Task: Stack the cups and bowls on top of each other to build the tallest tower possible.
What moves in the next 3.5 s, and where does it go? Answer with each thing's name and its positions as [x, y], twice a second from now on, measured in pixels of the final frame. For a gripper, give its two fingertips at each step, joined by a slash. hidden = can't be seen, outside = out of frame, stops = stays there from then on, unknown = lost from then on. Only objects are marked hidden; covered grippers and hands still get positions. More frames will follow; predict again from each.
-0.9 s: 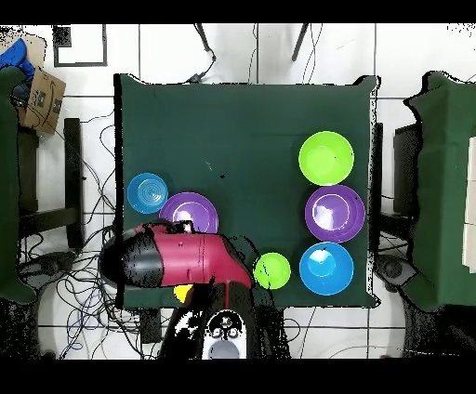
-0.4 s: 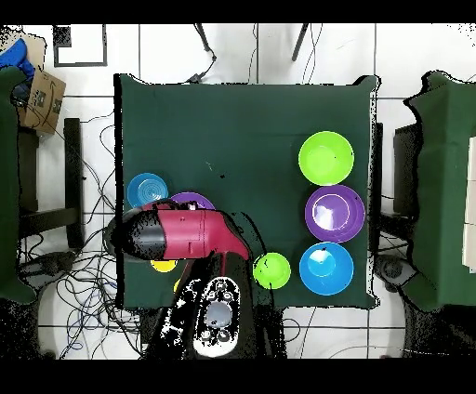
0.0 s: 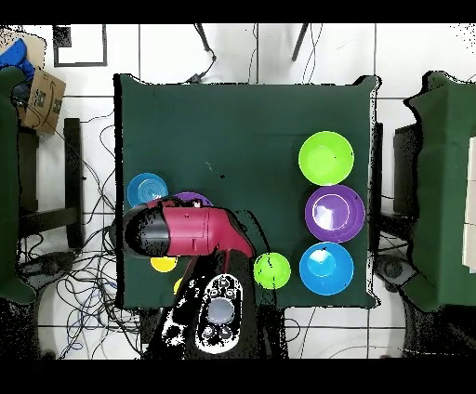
gripper: [181, 203]/[197, 202] [183, 203]/[199, 203] [189, 208]/[204, 208] [195, 206]/[209, 206] [203, 203]/[217, 203] stops

